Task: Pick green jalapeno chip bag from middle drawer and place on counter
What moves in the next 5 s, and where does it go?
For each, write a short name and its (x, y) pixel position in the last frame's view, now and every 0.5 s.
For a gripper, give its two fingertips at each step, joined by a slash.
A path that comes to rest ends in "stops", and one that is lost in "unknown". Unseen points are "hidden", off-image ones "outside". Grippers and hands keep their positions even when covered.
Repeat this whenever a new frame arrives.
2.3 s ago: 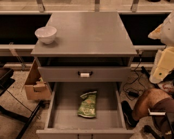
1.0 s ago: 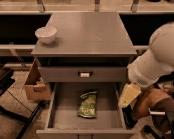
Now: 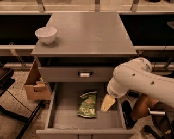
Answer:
green jalapeno chip bag: (88, 105) (88, 105) (88, 105) (88, 105) (88, 105) (87, 106) (86, 108) (86, 109) (86, 108) (86, 108) (87, 109)
robot gripper: (103, 111)/(102, 109) (98, 112)/(96, 110) (92, 113)/(91, 110) (88, 111)/(87, 108) (85, 110)/(84, 107) (80, 111)/(81, 107) (79, 110)/(80, 106) (79, 108)/(80, 106) (79, 108)/(80, 106) stops

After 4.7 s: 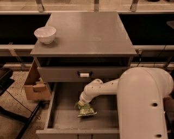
green jalapeno chip bag: (86, 108) (87, 110) (91, 113) (108, 101) (129, 86) (135, 59) (133, 42) (129, 37) (118, 24) (107, 19) (95, 13)
robot gripper: (79, 107)/(80, 105) (81, 107)/(81, 105) (84, 107)/(84, 106) (101, 95)/(101, 93) (122, 78)/(121, 76) (127, 50)/(127, 48) (127, 32)/(127, 30) (123, 28)/(123, 26) (114, 15)/(114, 13) (102, 10)/(102, 8) (90, 5)/(90, 3)

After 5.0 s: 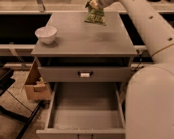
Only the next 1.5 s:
green jalapeno chip bag: (95, 13) (95, 13) (94, 14) (91, 25)
robot gripper: (90, 5)/(90, 3) (90, 5)/(90, 4) (89, 5)/(90, 4) (86, 13)/(85, 11)

